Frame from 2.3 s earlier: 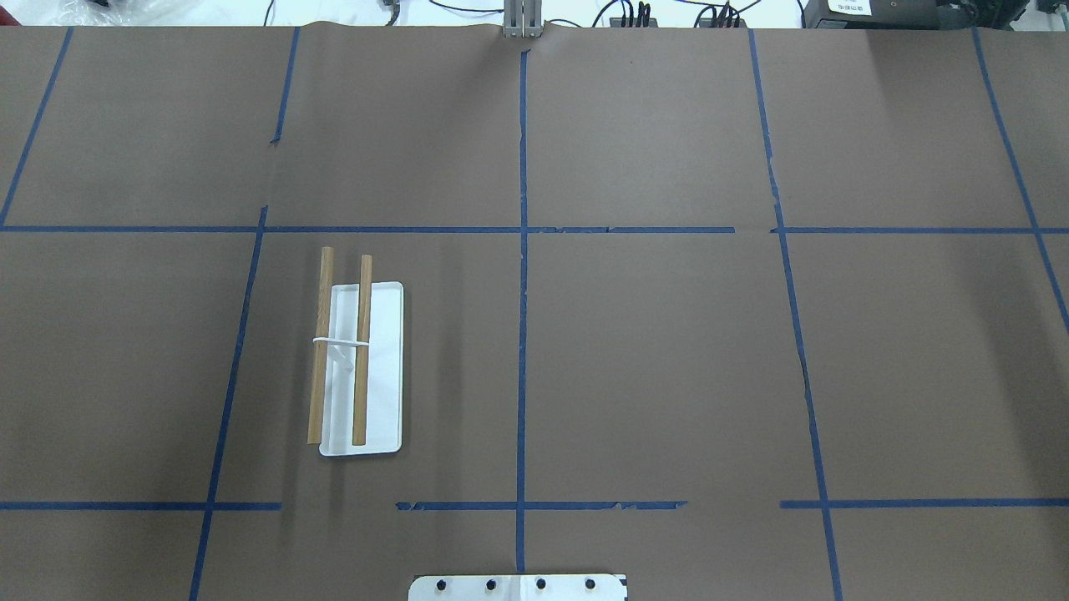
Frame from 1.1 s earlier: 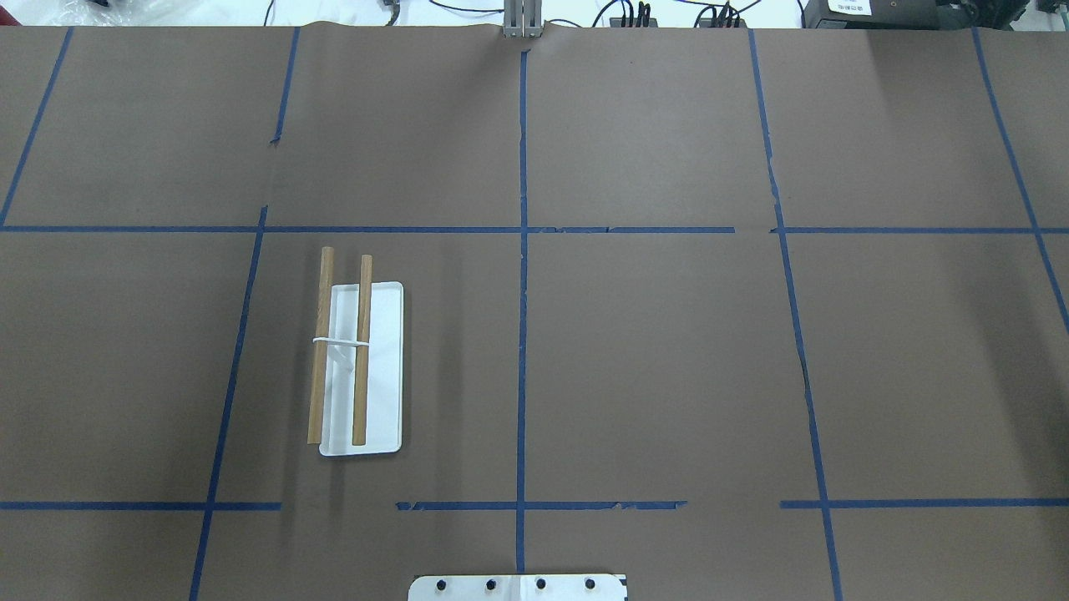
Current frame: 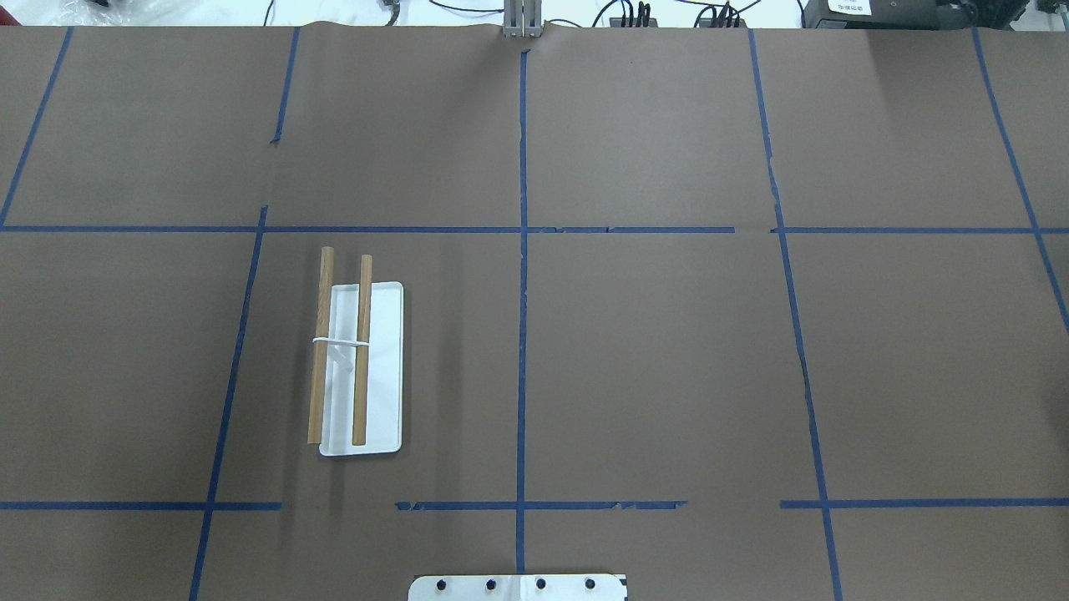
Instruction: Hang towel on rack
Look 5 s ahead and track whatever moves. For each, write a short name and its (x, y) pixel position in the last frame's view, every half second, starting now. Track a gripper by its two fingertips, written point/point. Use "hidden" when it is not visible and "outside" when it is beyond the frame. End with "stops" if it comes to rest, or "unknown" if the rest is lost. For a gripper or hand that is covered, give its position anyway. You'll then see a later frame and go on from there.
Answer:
purple towel: hidden hidden hidden hidden hidden hidden hidden (930, 232) (839, 225) (699, 226) (618, 259)
robot's left gripper: outside outside outside outside outside outside outside outside (15, 75)/(63, 105) (169, 147)/(221, 151) (339, 205)/(389, 177)
robot's right gripper: outside outside outside outside outside outside outside (1048, 173)/(1049, 173) (904, 146)/(905, 145) (736, 154)/(738, 153) (634, 193)/(635, 193)

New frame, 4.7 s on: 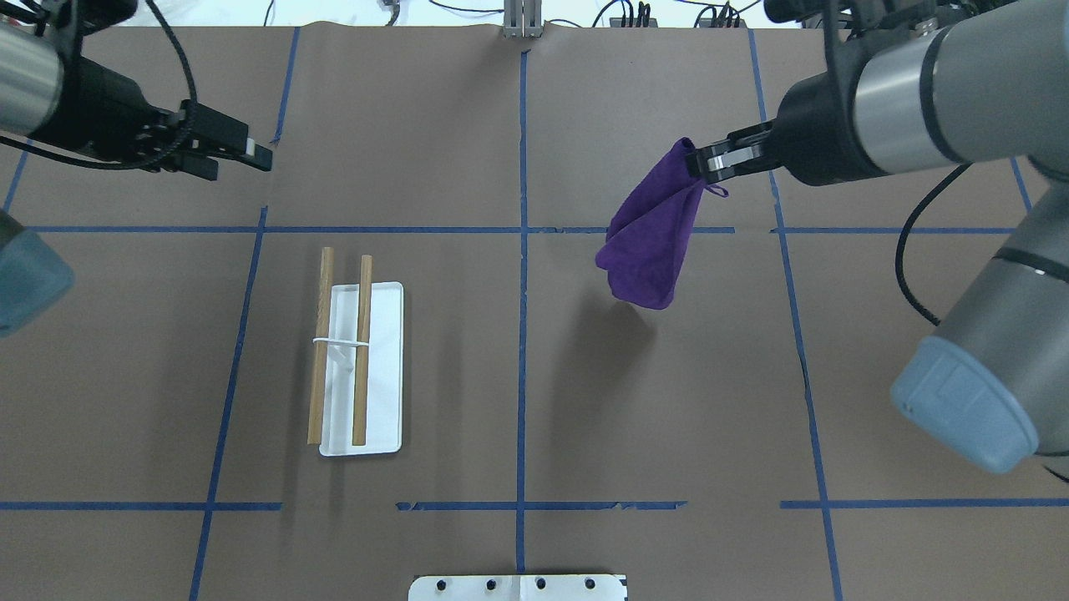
purple towel: (651, 230) (600, 275) (581, 287) (567, 294) (555, 300) (546, 306) (533, 311) (463, 323) (403, 346) (360, 353) (354, 347)
robot's left gripper: (224, 172)/(276, 162) (385, 215)/(436, 182) (500, 233)/(549, 192) (532, 256)/(576, 220) (552, 257)/(570, 242) (560, 246)/(562, 245) (534, 253)/(535, 252) (466, 265)/(467, 265) (376, 302)/(378, 302) (299, 330)/(300, 330) (254, 306)/(256, 307)
robot's right gripper: (690, 166)/(691, 166) (617, 207)/(618, 206) (588, 223)/(589, 223) (572, 229)/(574, 228) (571, 229)/(573, 229) (572, 237)/(574, 236) (581, 270)/(612, 256) (653, 260)/(724, 234) (762, 242)/(828, 211) (897, 246)/(956, 205) (947, 237)/(1004, 195)

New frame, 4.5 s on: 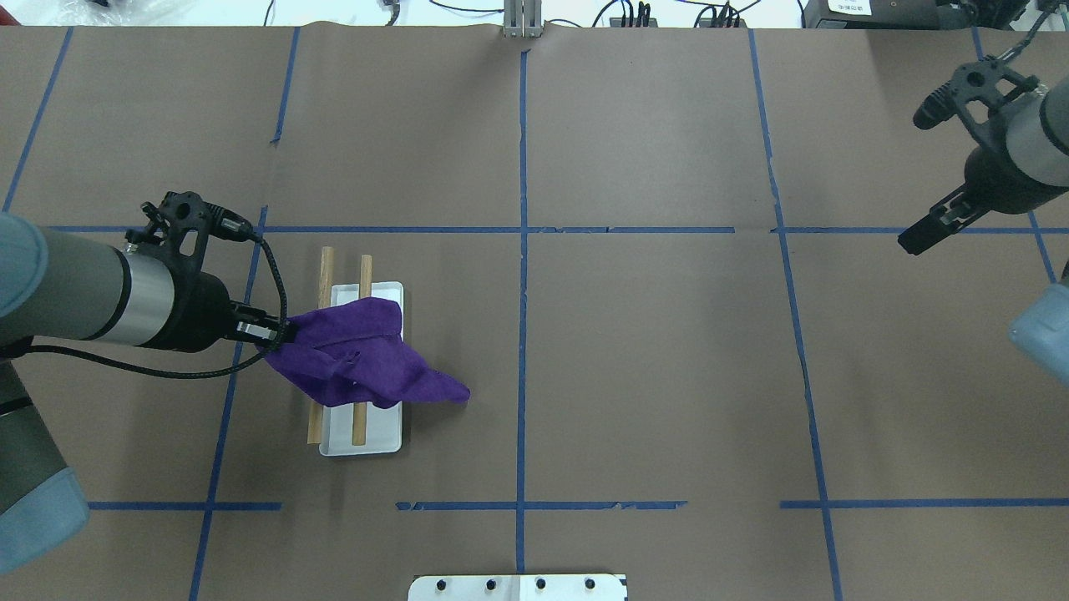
robot's left gripper: (295, 330)/(296, 330) (252, 304)/(254, 305) (241, 293)/(255, 300) (179, 262)/(231, 292) (25, 233)/(84, 256) outside outside outside outside outside outside
robot's right gripper: (903, 246)/(962, 204) (947, 236)/(1004, 194) (963, 235)/(1022, 195) (1054, 254)/outside outside outside outside outside stops

